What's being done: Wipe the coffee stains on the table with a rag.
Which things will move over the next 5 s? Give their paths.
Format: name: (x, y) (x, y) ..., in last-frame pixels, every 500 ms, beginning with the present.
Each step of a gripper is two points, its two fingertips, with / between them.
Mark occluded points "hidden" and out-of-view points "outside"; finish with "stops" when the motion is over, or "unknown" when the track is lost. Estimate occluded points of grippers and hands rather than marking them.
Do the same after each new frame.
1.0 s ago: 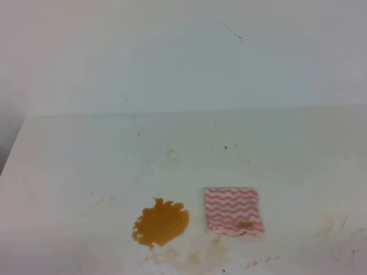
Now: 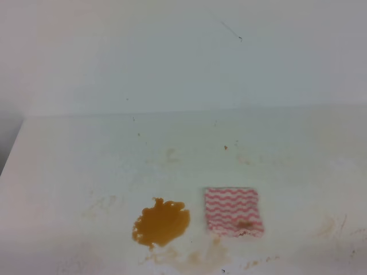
pink and white striped rag: (233, 211) (233, 211) (233, 211) (233, 211) (233, 211) (233, 211) (233, 211) (233, 211) (233, 211) (231, 212) (213, 208)
robot's right gripper: outside outside outside outside outside outside outside (278, 174)/(303, 155) (217, 213)/(240, 192) (210, 228)/(224, 215) (198, 203)/(200, 201)

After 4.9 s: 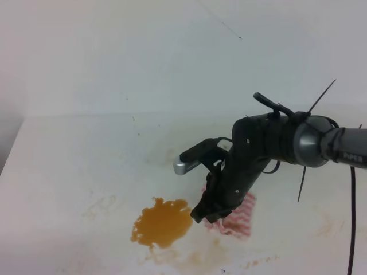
pink and white striped rag: (228, 212) (157, 194) (147, 238) (170, 214) (182, 192) (194, 174) (214, 168) (235, 172) (241, 183) (247, 194) (247, 194)
robot's right gripper: (206, 211)/(208, 209) (149, 193)/(151, 191) (133, 252)/(135, 249) (162, 229)/(164, 227) (174, 199)/(176, 197) (195, 159)/(196, 158) (216, 160)/(217, 158) (237, 147)/(254, 130) (266, 115)/(285, 98) (327, 90)/(327, 90) outside

